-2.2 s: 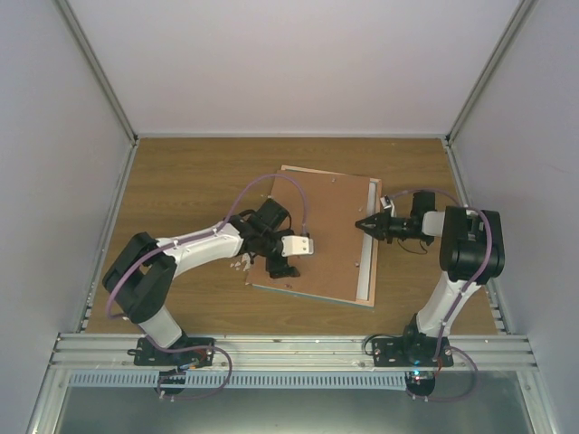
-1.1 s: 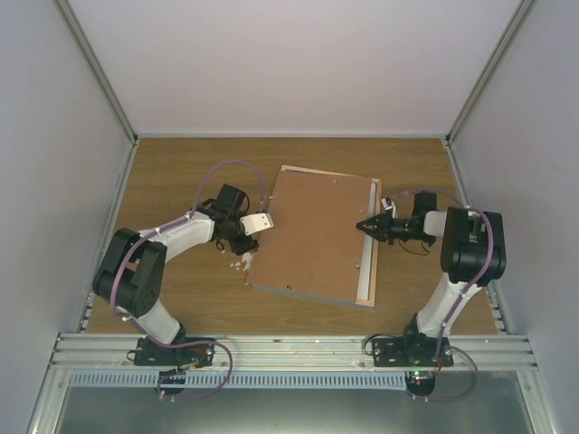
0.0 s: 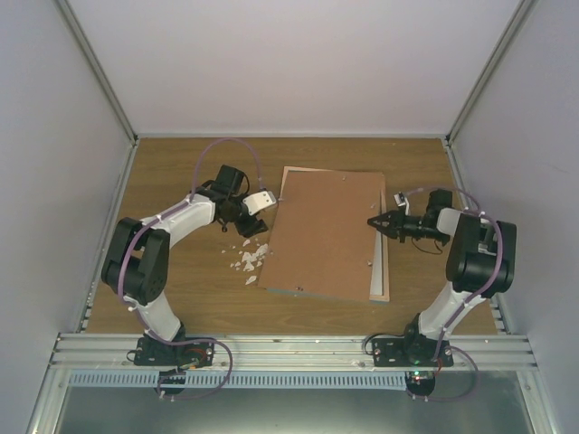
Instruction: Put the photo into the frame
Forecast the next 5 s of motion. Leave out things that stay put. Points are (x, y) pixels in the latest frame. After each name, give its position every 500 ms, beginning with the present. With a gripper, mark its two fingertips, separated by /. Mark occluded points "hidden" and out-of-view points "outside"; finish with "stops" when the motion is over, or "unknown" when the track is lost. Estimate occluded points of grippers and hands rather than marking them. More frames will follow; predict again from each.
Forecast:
brown backing board: (325, 233) (333, 218) (336, 228) (341, 226) (342, 230) (342, 231) (338, 231) (336, 229) (340, 234) (334, 234) (329, 231)
robot's left gripper: (259, 214)/(267, 230) (260, 215)/(268, 230) (260, 217)/(268, 231) (260, 219)/(268, 233) (261, 222)/(268, 233) (262, 229)/(266, 236) (266, 231)/(269, 236) stops
robot's right gripper: (369, 222)/(369, 222) (377, 206)/(377, 206) (379, 214)/(379, 214) (382, 201)/(389, 209) (393, 211)/(405, 217) (403, 220)/(407, 220) (386, 225)/(390, 225) (384, 222)/(387, 222) (391, 229)/(393, 231) (386, 237)/(388, 239) (381, 229)/(382, 229)

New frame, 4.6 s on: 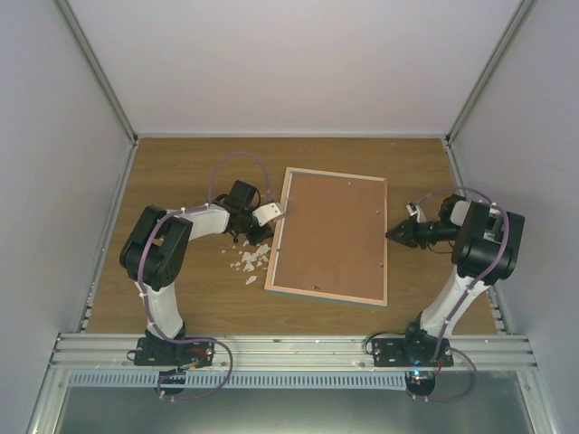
wooden picture frame: (332, 234) (327, 230) (332, 230) (332, 230) (333, 230) (334, 230) (327, 229) (318, 228) (310, 229) stops
brown backing board: (333, 234) (328, 230) (332, 230) (332, 230) (333, 230) (334, 230) (327, 229) (318, 228) (310, 229) stops
white photo sheet: (332, 234) hidden hidden hidden hidden hidden hidden hidden hidden hidden (308, 229)
robot's left gripper: (271, 231)/(274, 236) (267, 230)/(270, 235) (272, 232)/(275, 237) (273, 232)/(276, 237) (273, 231)/(277, 240) (283, 232)/(287, 244) (286, 238)/(289, 251) (273, 235)/(277, 249) (265, 240)/(267, 252) (262, 246)/(264, 255) (263, 250)/(263, 251)
robot's right gripper: (386, 235)/(387, 237) (381, 228)/(381, 228) (370, 220)/(375, 221) (377, 204)/(386, 207) (381, 208)/(390, 210) (387, 210)/(396, 214) (378, 218)/(389, 224) (359, 215)/(368, 218) (356, 219)/(363, 223) stops

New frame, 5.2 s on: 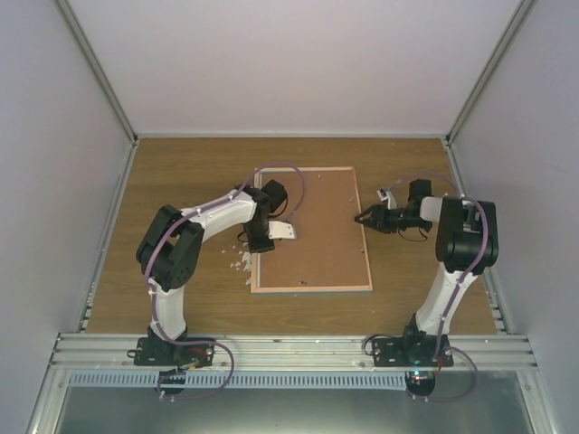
brown backing board: (309, 229) (318, 222) (320, 224) (323, 227) stops
robot's left gripper: (264, 249)/(264, 250) (271, 239)/(271, 239) (265, 243)/(266, 244) (273, 235)/(277, 248) (267, 221)/(272, 232) (265, 233)/(269, 243) (269, 239)/(273, 249) (276, 240)/(279, 249) (271, 176)/(281, 188) stops
robot's right gripper: (355, 219)/(362, 223) (354, 219)/(362, 223) (360, 221)/(362, 223) (370, 226)/(371, 227) stops

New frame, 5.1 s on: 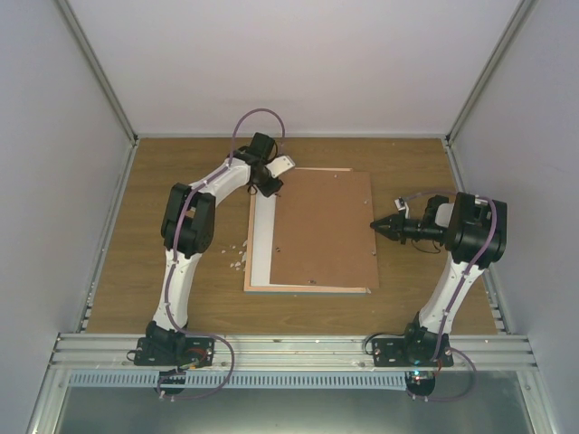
brown backing board: (324, 228) (324, 228) (324, 228) (321, 228) (315, 228) (306, 227) (301, 226) (303, 227) stops
robot's left gripper: (271, 180)/(279, 190) (270, 187)/(276, 196) (278, 194)/(284, 203) (266, 182)/(275, 193) (237, 206)/(243, 209) (243, 215)/(246, 216) (244, 214)/(247, 215) (245, 213)/(248, 215) (247, 214)/(250, 215) (244, 204)/(248, 207) (242, 215)/(252, 225)
robot's right gripper: (372, 226)/(372, 227) (372, 226)/(372, 227) (371, 226)/(371, 227) (367, 225)/(367, 226) (362, 224)/(363, 224) (353, 222)/(353, 222) (347, 221)/(347, 222) (336, 215)/(347, 223) (336, 212)/(356, 218) (338, 206)/(362, 205) (339, 220)/(359, 214)

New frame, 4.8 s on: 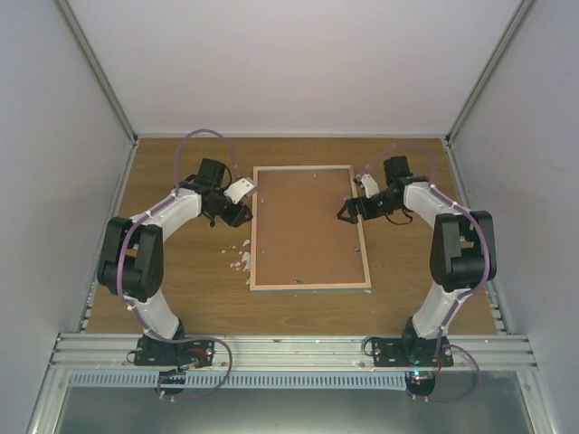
wooden picture frame: (307, 227) (307, 227) (307, 227) (307, 227) (293, 224) (283, 218) stops
brown backing board: (307, 227) (307, 227) (307, 227) (307, 227) (293, 224) (283, 218) stops
robot's left gripper: (242, 209)/(252, 217) (238, 221)/(253, 238) (237, 226)/(252, 242) (224, 214)/(241, 226) (220, 214)/(238, 224) (213, 213)/(231, 221) (215, 229)/(232, 235) (221, 228)/(236, 235) stops
robot's right gripper: (338, 216)/(359, 211) (331, 233)/(344, 221) (320, 285)/(318, 263) (311, 298)/(307, 285) (292, 286)/(292, 280) (255, 269)/(258, 251) (268, 240)/(272, 230) (268, 249)/(270, 242) stops

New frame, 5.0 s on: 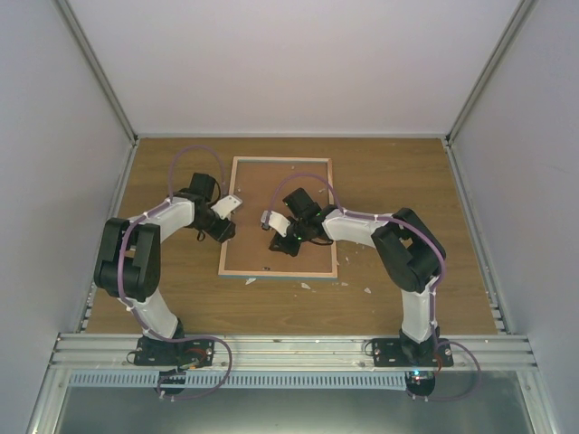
robot's left gripper: (223, 226)/(234, 235) (222, 226)/(230, 234) (221, 224)/(231, 233) (224, 222)/(232, 231) (224, 226)/(232, 235) (224, 226)/(234, 237) (223, 227)/(233, 238) (224, 228)/(232, 236) (224, 228)/(232, 237) (222, 233)/(231, 243) (231, 182)/(247, 193)
robot's right gripper: (271, 248)/(273, 243) (271, 248)/(273, 243) (272, 247)/(274, 242) (272, 247)/(274, 242) (272, 247)/(274, 242) (272, 247)/(274, 242) (272, 247)/(274, 242) (273, 246)/(274, 242) (273, 246)/(274, 242) (271, 240)/(273, 234) (281, 201)/(285, 194)

